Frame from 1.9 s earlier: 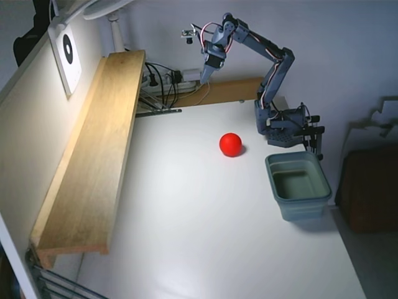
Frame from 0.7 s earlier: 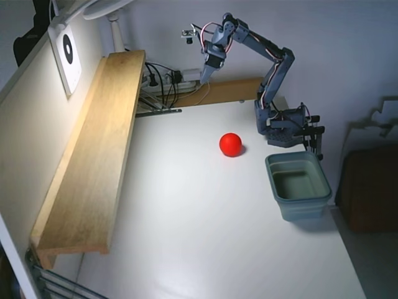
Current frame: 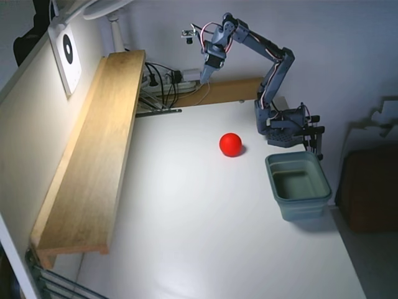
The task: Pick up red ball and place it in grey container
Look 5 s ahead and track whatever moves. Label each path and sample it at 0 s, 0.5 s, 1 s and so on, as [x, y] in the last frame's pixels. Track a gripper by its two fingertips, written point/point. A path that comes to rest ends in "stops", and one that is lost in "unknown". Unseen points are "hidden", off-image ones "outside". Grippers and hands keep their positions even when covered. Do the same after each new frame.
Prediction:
gripper: [201, 84]/[201, 84] [201, 83]/[201, 95] [202, 87]/[204, 99] [207, 93]/[210, 105] [209, 103]/[211, 115] [210, 113]/[213, 126] [216, 110]/[220, 123] [219, 114]/[222, 127] [219, 118]/[226, 131] [222, 131]/[230, 144] [223, 149]/[230, 163]

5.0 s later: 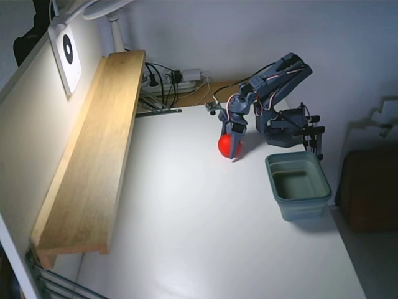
red ball: [229, 145] [228, 145] [230, 133] [228, 115] [223, 92] [223, 88] [244, 95] [277, 98] [279, 103] [282, 109] [284, 116]
gripper: [223, 149]/[230, 163] [222, 151]/[227, 160] [224, 142]/[230, 151] [221, 121]/[226, 130] [215, 99]/[220, 107] [213, 97]/[222, 104] [233, 107]/[250, 112] [266, 112]/[288, 113] [275, 113]/[298, 112] [274, 118]/[296, 118] [274, 132]/[297, 132]

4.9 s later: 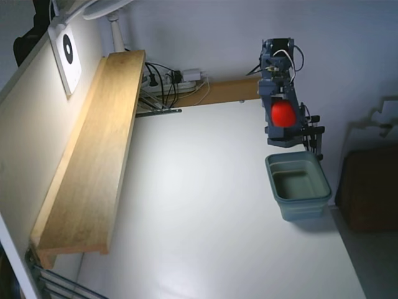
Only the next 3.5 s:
red ball: [284, 113] [285, 124] [286, 135] [302, 182] [304, 198] stops
gripper: [274, 128]/[297, 128] [274, 150]/[298, 150] [275, 154]/[305, 154] [275, 153]/[310, 153] [269, 153]/[303, 154] [241, 145]/[267, 149] [211, 127]/[224, 132] [198, 108]/[202, 111]

